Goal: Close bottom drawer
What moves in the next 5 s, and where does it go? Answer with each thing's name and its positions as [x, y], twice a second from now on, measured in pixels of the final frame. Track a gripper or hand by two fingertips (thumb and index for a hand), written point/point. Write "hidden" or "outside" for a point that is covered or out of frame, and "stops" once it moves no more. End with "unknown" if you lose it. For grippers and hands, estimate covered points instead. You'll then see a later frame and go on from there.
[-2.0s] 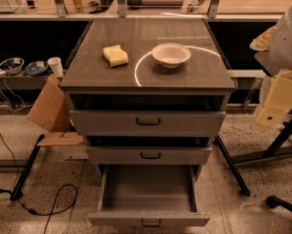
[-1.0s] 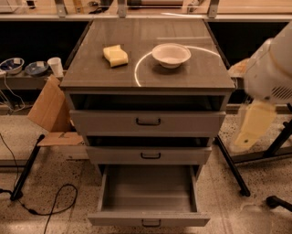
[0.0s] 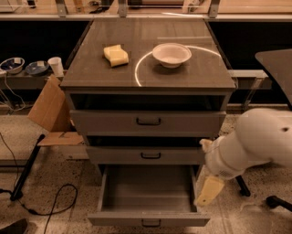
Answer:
robot gripper with yellow fingers: [201, 142]/[196, 204] [187, 174]/[184, 226] [181, 187]/[178, 232] [172, 195]/[172, 232] [153, 211]/[155, 232] [147, 220]/[148, 232] [144, 223]/[145, 232] [136, 228]/[136, 232] [131, 230]/[131, 232] [128, 232]/[128, 232] [124, 232]/[125, 232]

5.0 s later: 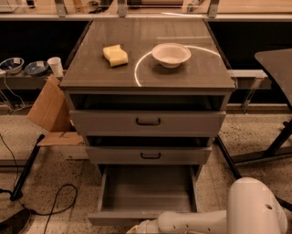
robot gripper with yellow fingers: [124, 232]/[125, 232] [122, 232]/[123, 232] [119, 232]/[120, 232] [117, 232]/[118, 232] [118, 227]/[116, 232] [121, 220]/[114, 232] [124, 213]/[112, 232] [118, 221]/[112, 232] [112, 229]/[113, 232] [111, 226]/[112, 230] [109, 221]/[110, 225]

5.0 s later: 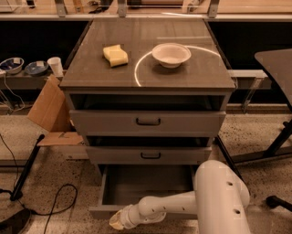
grey drawer with black handle: [149, 192] [149, 192] [149, 192] [149, 191] [149, 185] [149, 180] stops
robot gripper with yellow fingers: [109, 221]/[110, 225] [110, 219]/[110, 223] [110, 218]/[110, 222] [111, 215]/[109, 225] [117, 206]/[108, 231] [122, 200]/[108, 232] [120, 203]/[108, 232] [115, 210]/[112, 221] [115, 211]/[115, 215] [117, 207]/[117, 211] [118, 203]/[118, 207]

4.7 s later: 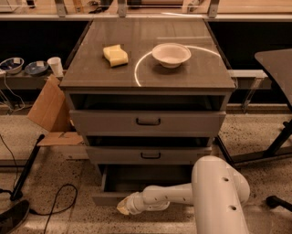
grey drawer with black handle: [149, 182] [149, 181] [149, 179] [148, 176] [148, 172] stops
robot gripper with yellow fingers: [118, 205]/[118, 209] [119, 202]/[118, 205] [122, 197]/[117, 207] [125, 191]/[115, 212] [129, 185]/[114, 217] [127, 187]/[114, 215] [122, 193]/[115, 209] [117, 196]/[115, 202] [114, 194]/[114, 197] [113, 191]/[114, 194] [113, 189]/[114, 192]
human hand: outside outside outside outside outside outside outside [5, 174]/[1, 179] [10, 170]/[5, 177] [16, 169]/[10, 176] [17, 168]/[10, 177]

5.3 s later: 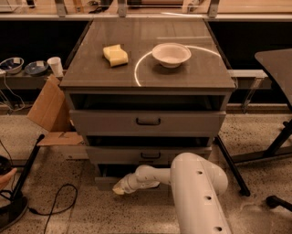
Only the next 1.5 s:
robot gripper with yellow fingers: [113, 187]/[113, 191] [115, 185]/[110, 196] [123, 177]/[109, 204] [124, 177]/[111, 205]
human hand: [16, 169]/[10, 177] [16, 171]/[10, 178] [15, 177]/[7, 184] [10, 183]/[4, 189]

